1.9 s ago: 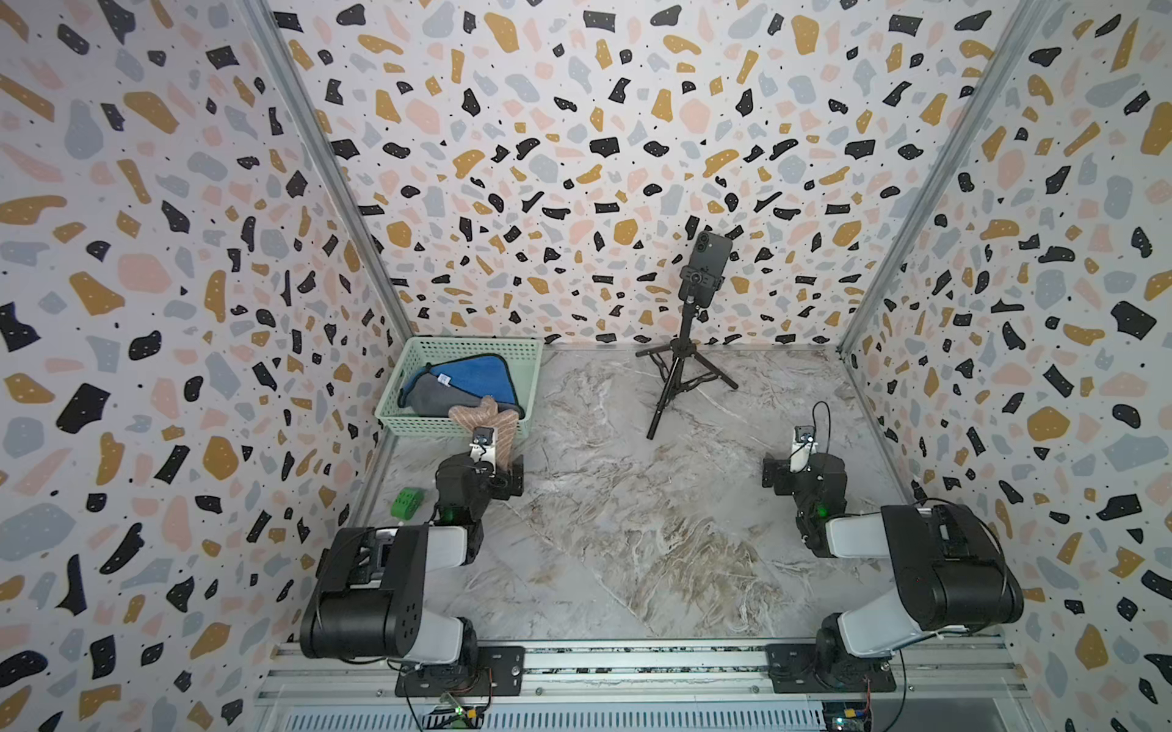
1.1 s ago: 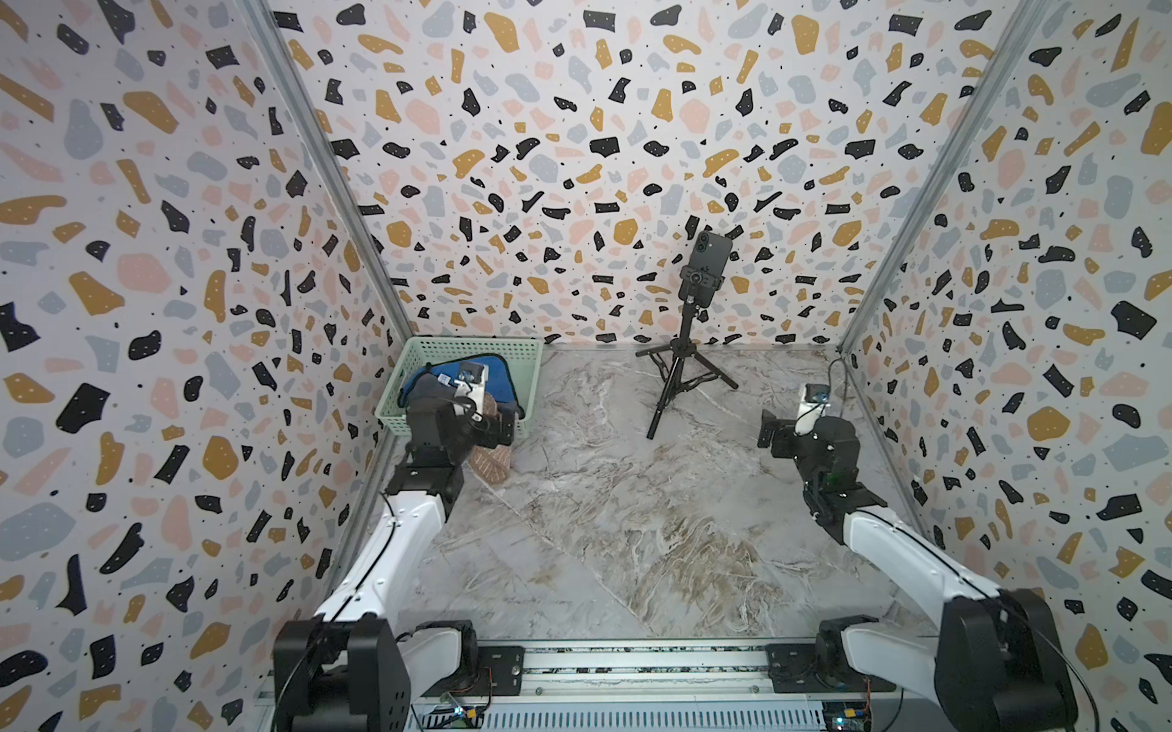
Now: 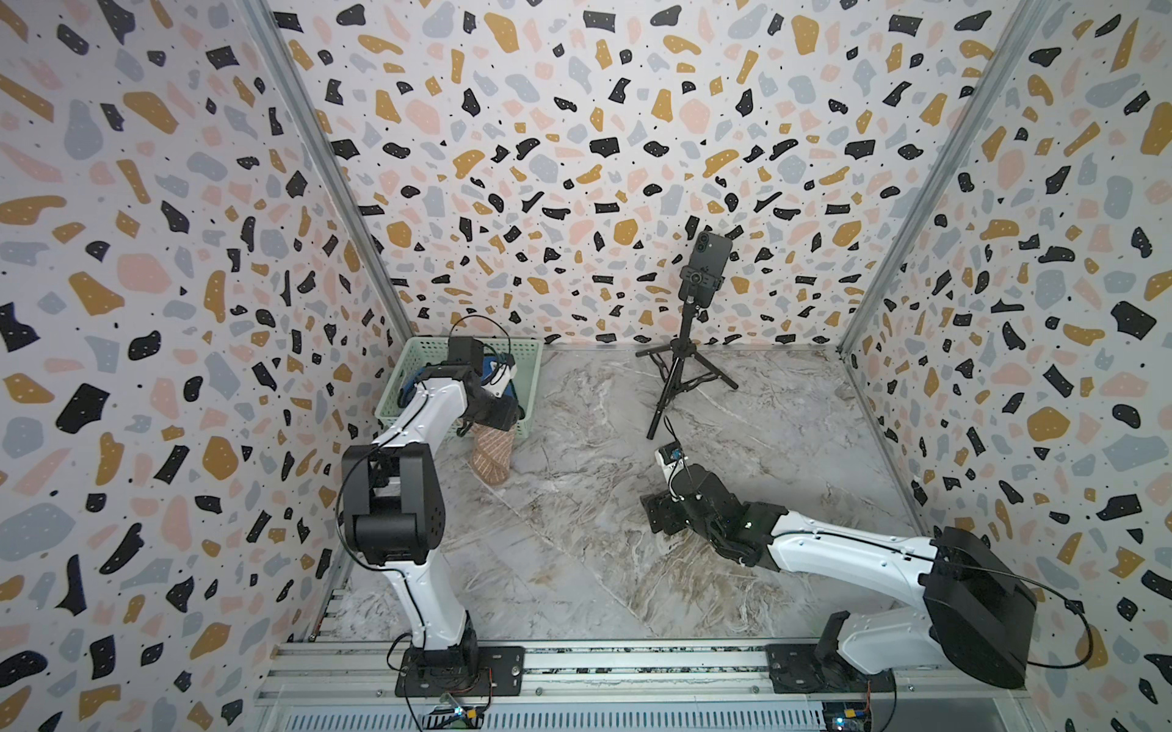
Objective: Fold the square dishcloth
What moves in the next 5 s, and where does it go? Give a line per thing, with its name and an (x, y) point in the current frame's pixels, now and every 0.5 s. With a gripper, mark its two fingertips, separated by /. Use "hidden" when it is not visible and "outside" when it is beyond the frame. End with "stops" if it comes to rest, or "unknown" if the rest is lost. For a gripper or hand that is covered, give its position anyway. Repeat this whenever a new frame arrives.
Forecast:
tan striped dishcloth: (489, 441) (489, 441) (524, 441) (554, 465) (573, 502) (587, 537) (606, 564) (618, 551) (642, 545) (650, 542) (657, 540)
robot's left gripper: (495, 414)/(517, 420) (500, 410)/(501, 410) (505, 384)/(505, 384) (551, 445)/(551, 445) (561, 453)/(561, 453) (550, 460)/(554, 462) (528, 499)/(546, 523) (561, 542)/(568, 581) (587, 516)/(596, 555) (604, 527)/(606, 557) (601, 521)/(601, 522)
robot's right gripper: (642, 498)/(678, 482) (643, 494)/(675, 480) (641, 498)/(678, 477) (573, 567)/(606, 516) (528, 523)/(549, 498) (567, 495)/(567, 495) (593, 515)/(594, 514) (619, 493)/(620, 493) (653, 494)/(654, 494) (681, 490)/(681, 490) (681, 490)/(682, 490)

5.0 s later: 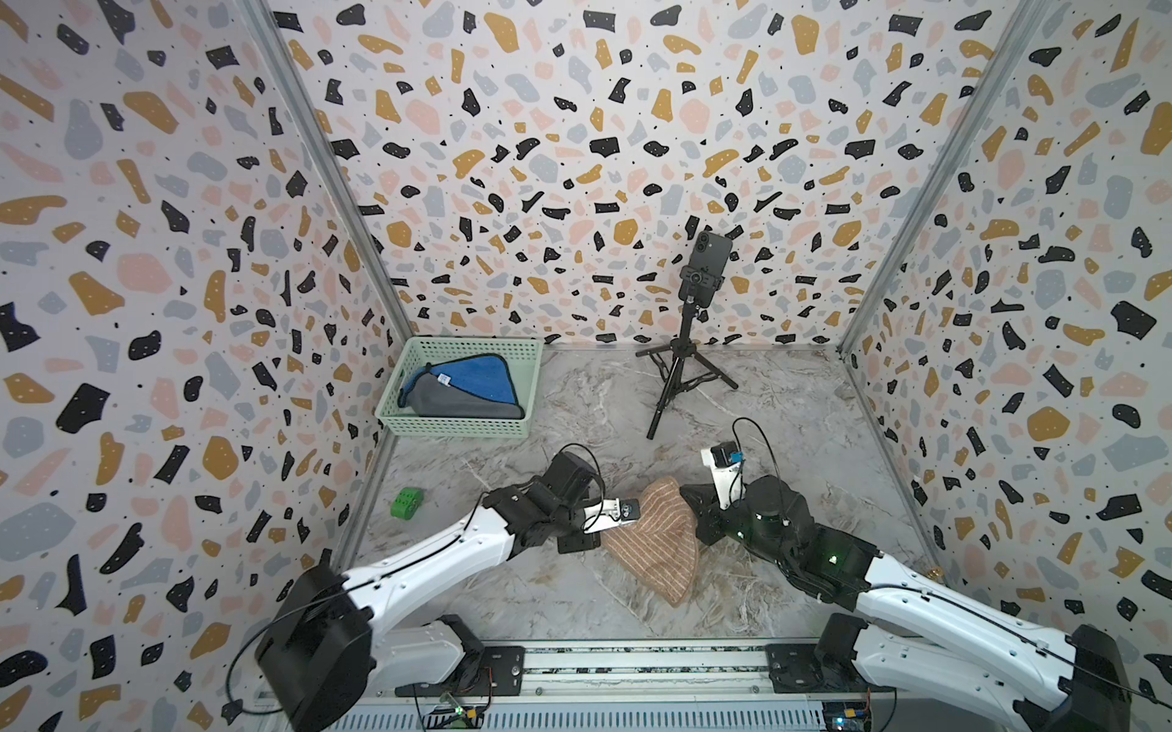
tan striped dishcloth: (657, 540) (632, 567) (621, 576) (623, 554) (629, 547) (634, 542) (634, 542) (634, 542) (632, 549) (615, 567) (619, 565)
robot's left gripper: (601, 521)/(601, 522) (527, 556)/(527, 557) (550, 521)/(550, 522) (562, 464)/(566, 498) (559, 521)/(562, 558) (571, 570)/(567, 607) (567, 590)/(560, 619) (573, 585)/(569, 601) (564, 589)/(564, 590) (553, 595)/(552, 595) (556, 584)/(556, 585)
robot's right gripper: (681, 490)/(682, 490) (678, 517)/(678, 516) (675, 511)/(675, 510) (662, 487)/(696, 483) (646, 481)/(646, 481) (665, 486)/(683, 484) (679, 557)/(713, 543) (684, 582)/(705, 573) (689, 590)/(689, 590) (671, 604)/(694, 583) (648, 649)/(657, 615)

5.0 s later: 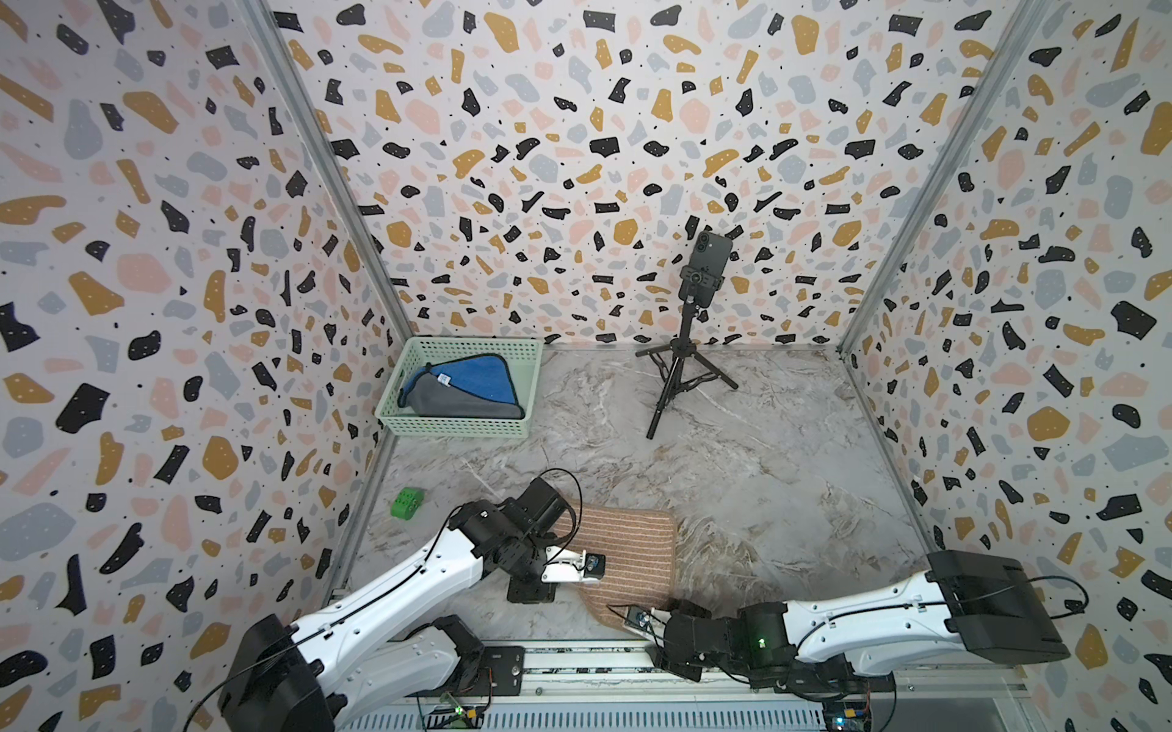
tan striped dishcloth: (619, 565) (618, 563) (615, 553) (612, 547) (612, 541) (612, 540) (611, 544) (609, 549) (608, 554) (610, 544) (622, 534)
robot's left gripper: (556, 584)/(556, 585) (555, 584)/(555, 585) (546, 568)/(546, 569) (558, 527)/(558, 528) (554, 486)/(562, 518) (559, 491)/(567, 522) (554, 504)/(559, 533) (567, 473)/(575, 508) (561, 465)/(574, 503) (572, 561)/(569, 594) (609, 577)/(601, 611)
robot's right gripper: (648, 649)/(657, 615) (646, 621)/(647, 620) (659, 595)/(659, 594) (655, 560)/(656, 559) (657, 530)/(676, 517) (646, 519)/(647, 518) (656, 526)/(656, 526) (639, 606)/(639, 605) (627, 550)/(627, 550) (597, 510)/(597, 510) (629, 510)/(629, 510)

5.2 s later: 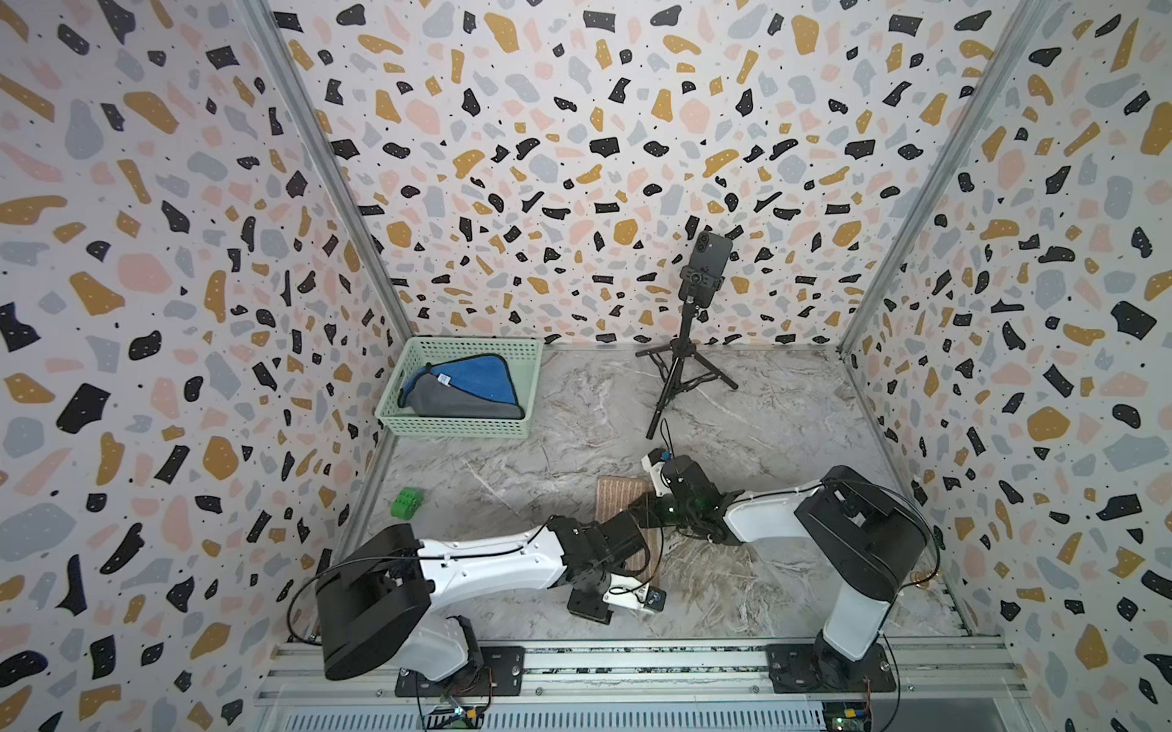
tan striped dishcloth: (626, 531) (632, 531) (621, 542) (619, 557) (621, 561) (622, 562) (618, 557) (617, 549) stops
robot's left gripper: (613, 582)/(604, 616) (611, 589)/(611, 590) (597, 590)/(596, 591) (573, 598)/(573, 599) (584, 581)/(584, 582) (601, 553)/(600, 553) (611, 537)/(611, 538) (619, 518)/(616, 530) (615, 474)/(616, 507) (607, 495)/(611, 519) (607, 499)/(612, 513)
robot's right gripper: (632, 508)/(632, 508) (641, 513)/(641, 513) (605, 530)/(606, 530) (609, 549)/(609, 549) (614, 552)/(614, 552) (641, 527)/(641, 527) (637, 530)/(638, 530) (661, 509)/(662, 509) (671, 515)/(671, 515) (634, 554)/(634, 554) (631, 559)/(631, 559)

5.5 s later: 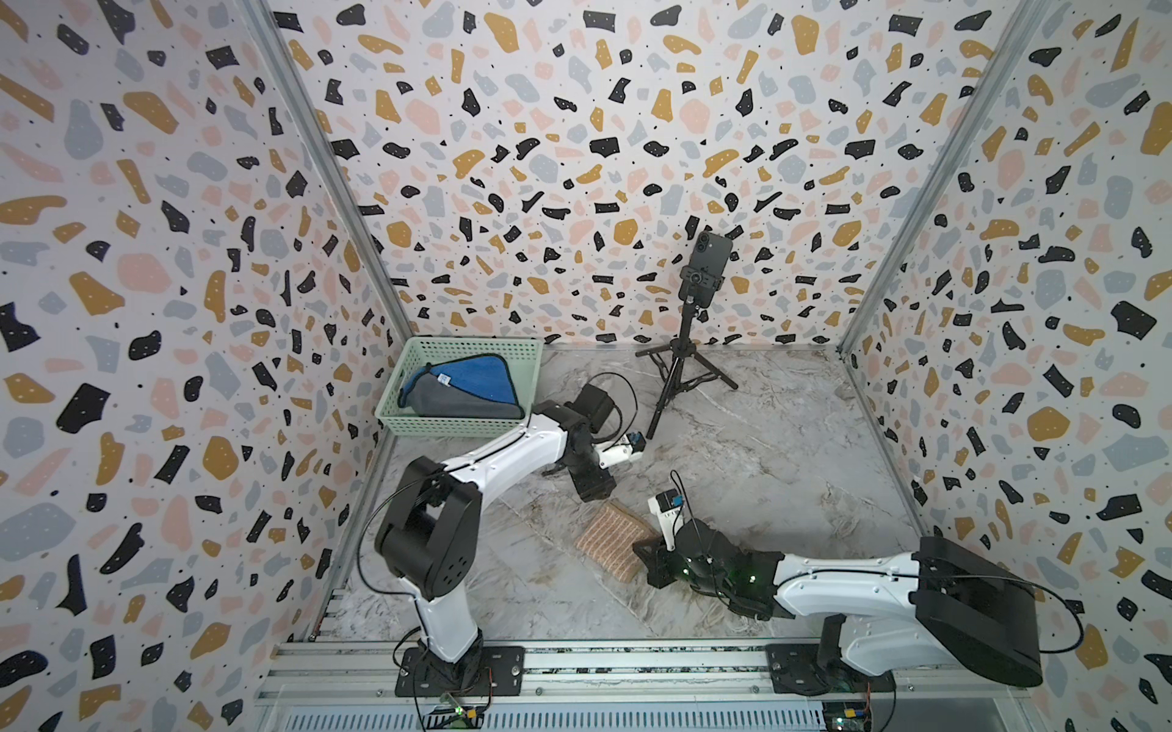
tan striped dishcloth: (615, 540) (613, 542) (612, 542) (614, 541) (617, 540) (632, 530) (666, 506) (700, 481) (725, 467) stops
robot's left gripper: (595, 473)/(607, 497) (575, 508)/(585, 529) (571, 513)/(580, 534) (539, 475)/(554, 496) (529, 481)/(545, 501) (523, 497)/(538, 520) (509, 477)/(530, 498) (489, 424)/(519, 442) (487, 397)/(516, 407) (499, 410)/(525, 420) (508, 420)/(510, 420)
robot's right gripper: (634, 547)/(634, 547) (618, 568)/(618, 568) (618, 557)/(618, 557) (598, 543)/(598, 543) (600, 515)/(600, 515) (615, 507)/(617, 506) (614, 548)/(615, 548) (690, 489)/(691, 489) (696, 458)/(716, 461) (680, 449)/(715, 447) (677, 468)/(691, 466)

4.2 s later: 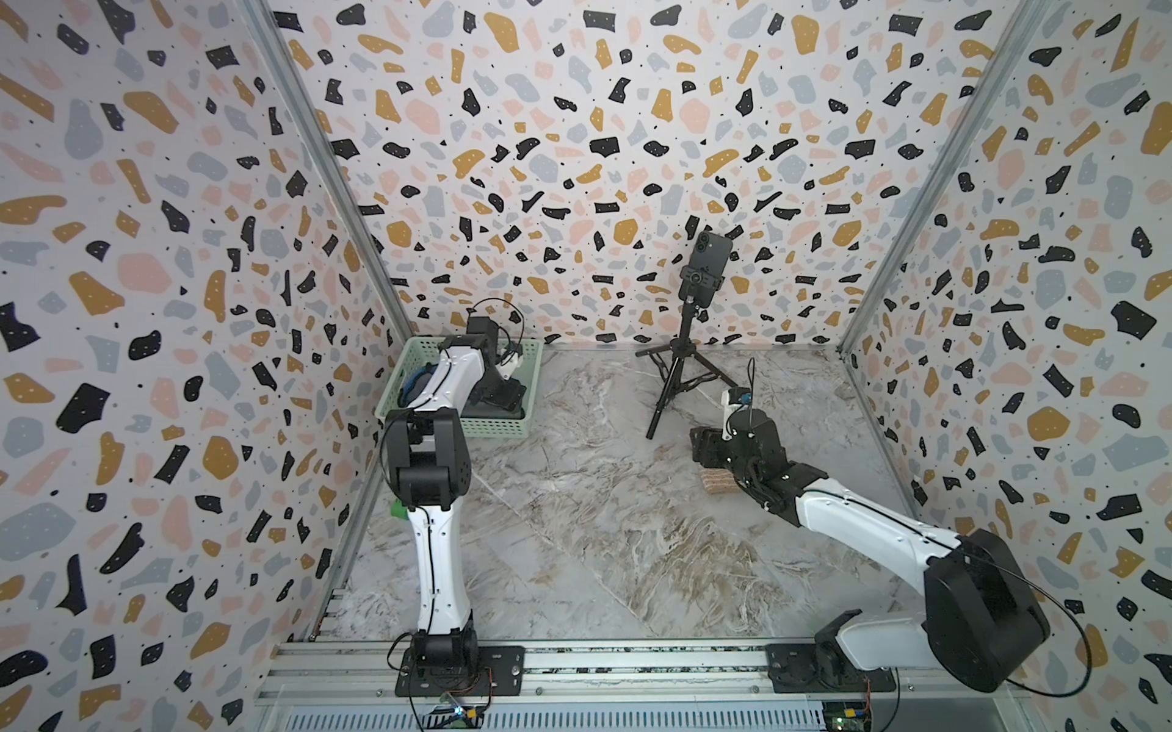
gray and blue dishcloth: (460, 386) (462, 388) (473, 393) (498, 405) (517, 436) (523, 482) (529, 529) (555, 560) (580, 582) (589, 584) (604, 553)
robot's left gripper: (494, 400)/(522, 409) (500, 414)/(523, 424) (499, 423)/(500, 424) (481, 372)/(482, 373) (503, 447)/(505, 449) (509, 490)/(510, 492) (507, 503)/(508, 504) (503, 513)/(504, 514) (502, 575)/(502, 577) (532, 496)/(542, 513) (538, 502)/(547, 528)
robot's right gripper: (691, 433)/(719, 434) (673, 469)/(705, 465) (678, 466)/(681, 465) (667, 468)/(685, 462) (618, 510)/(651, 473) (560, 583)/(572, 543) (547, 584)/(563, 544) (570, 558)/(571, 557) (619, 587)/(620, 586) (659, 515)/(660, 514) (662, 481)/(684, 468)

